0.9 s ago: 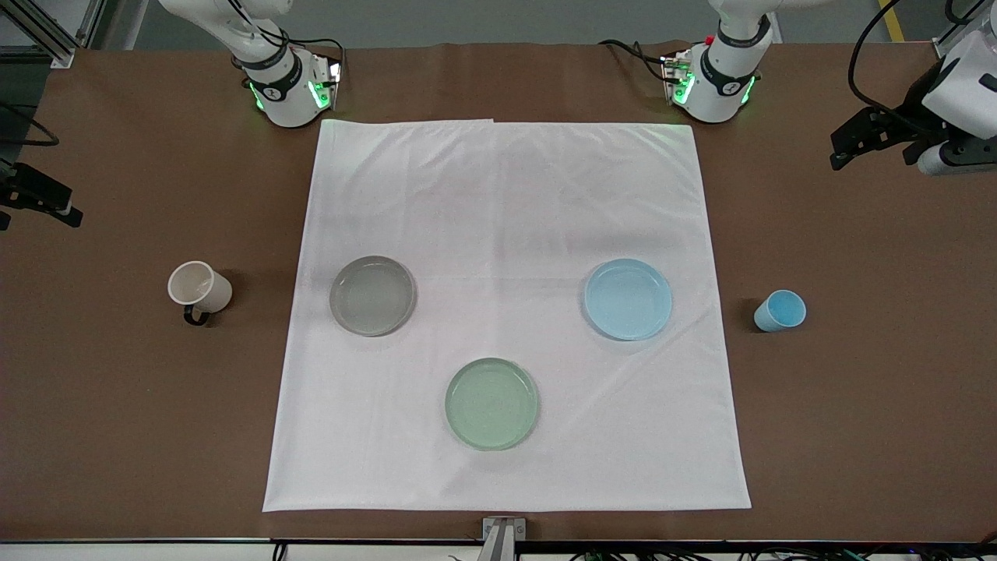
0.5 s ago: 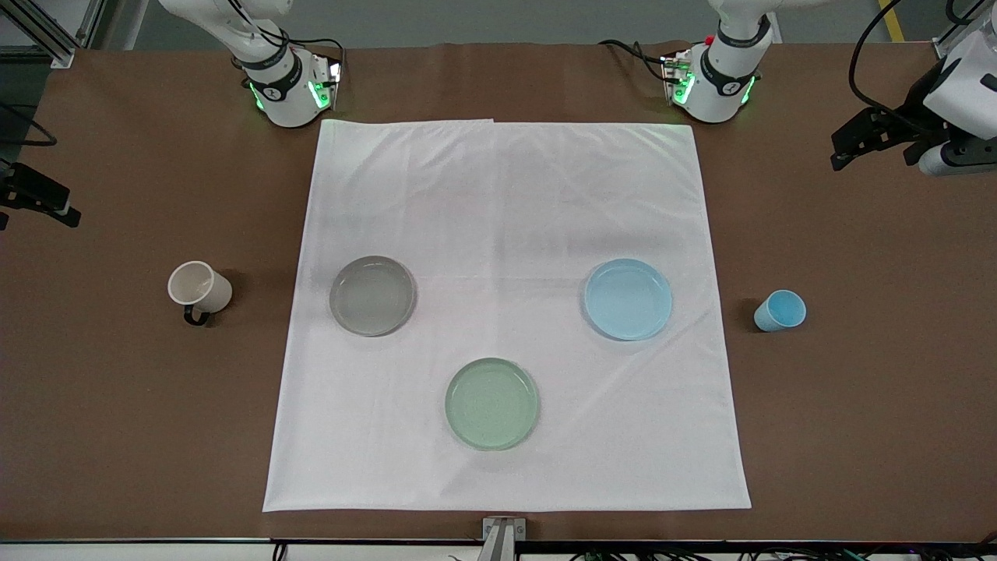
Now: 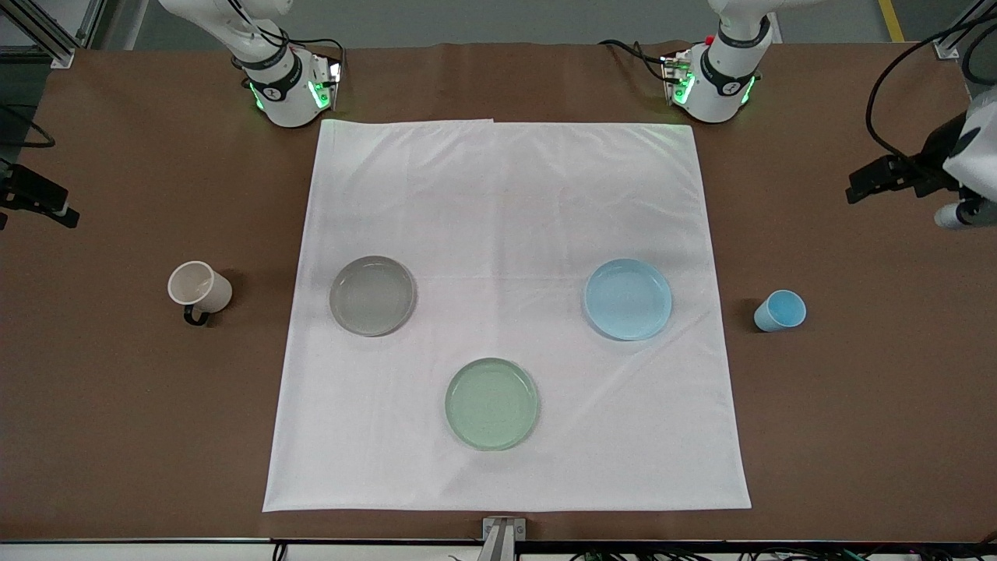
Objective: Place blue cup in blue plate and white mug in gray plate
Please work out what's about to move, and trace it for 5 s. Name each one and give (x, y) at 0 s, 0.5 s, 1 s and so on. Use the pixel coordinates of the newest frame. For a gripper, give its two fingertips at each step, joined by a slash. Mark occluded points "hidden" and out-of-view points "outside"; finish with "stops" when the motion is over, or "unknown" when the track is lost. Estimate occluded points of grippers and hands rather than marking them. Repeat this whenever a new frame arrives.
blue cup: (780, 310) (780, 310) (780, 310) (779, 311) (774, 312) (711, 313) (639, 290) (630, 289) stops
white mug with black handle: (199, 290) (199, 290) (199, 290) (199, 290) (199, 290) (199, 290) (199, 290) (199, 290) (202, 286) (255, 281) (311, 282)
robot's left gripper: (851, 199)/(913, 193) (820, 273)/(868, 265) (797, 296)/(835, 288) (788, 304)/(810, 299) (791, 308)/(793, 308) (730, 309)/(731, 308) (651, 286)/(652, 285) (636, 289)/(651, 282) (693, 310)/(738, 290) (799, 294)/(858, 281) (877, 259)/(946, 247)
robot's right gripper: (8, 224)/(74, 222) (46, 248)/(107, 245) (107, 308)/(158, 309) (144, 334)/(188, 335) (155, 337)/(197, 335) (176, 327)/(209, 326) (187, 326)/(206, 325) (192, 324)/(203, 323) (196, 322)/(205, 322) (244, 321)/(253, 320) (344, 321)/(353, 320)

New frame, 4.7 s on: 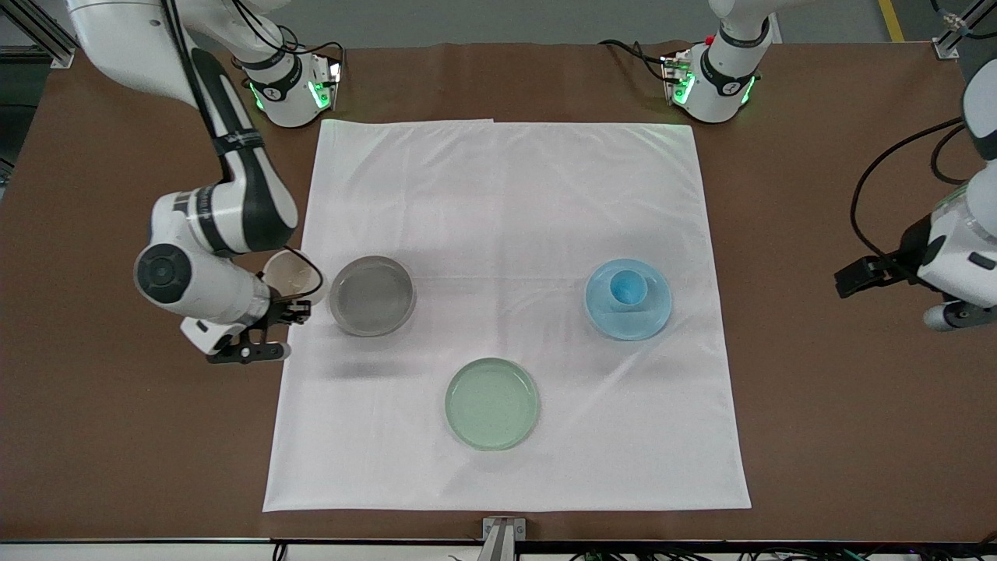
white mug with black handle: (291, 279) (324, 284) (357, 290) stops
robot's left gripper: (845, 290)/(908, 277) (887, 242)/(961, 232) (874, 199)/(942, 192) (845, 165)/(911, 160) (842, 161)/(908, 156) (841, 162)/(908, 157) (840, 165)/(906, 161) (842, 171)/(908, 167) stops
robot's right gripper: (294, 320)/(304, 319) (345, 328)/(354, 327) (350, 328)/(359, 328) (350, 327)/(368, 326) (277, 280)/(323, 282) (129, 216)/(178, 216) (86, 216)/(140, 216) (51, 214)/(111, 214) (12, 209)/(77, 209) (5, 208)/(72, 208) (4, 208)/(71, 208)

